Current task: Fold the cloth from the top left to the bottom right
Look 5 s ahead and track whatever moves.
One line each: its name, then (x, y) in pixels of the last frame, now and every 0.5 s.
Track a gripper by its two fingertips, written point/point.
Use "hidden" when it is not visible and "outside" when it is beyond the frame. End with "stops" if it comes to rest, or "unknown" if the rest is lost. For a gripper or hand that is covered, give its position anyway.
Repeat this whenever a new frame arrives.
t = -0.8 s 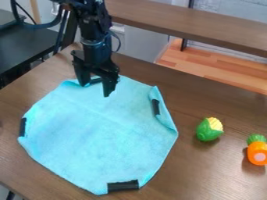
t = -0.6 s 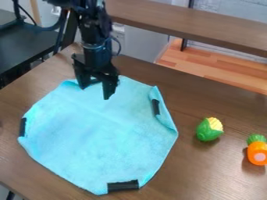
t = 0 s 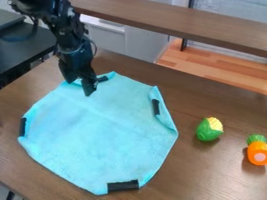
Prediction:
turquoise cloth with black taped corners: (100, 130) (100, 130) (100, 130) (100, 130) (100, 130) (100, 130) (101, 132) (102, 138) (103, 143) (106, 152) (110, 159)
black robot gripper: (69, 83)/(87, 96) (76, 79)/(92, 92) (84, 75)/(99, 88) (90, 77)/(104, 89) (92, 79)/(103, 88) (94, 81)/(100, 85) (97, 90)/(100, 92) (102, 111)/(105, 114) (103, 132)/(107, 135) (97, 157)/(101, 160) (94, 180)/(98, 185)

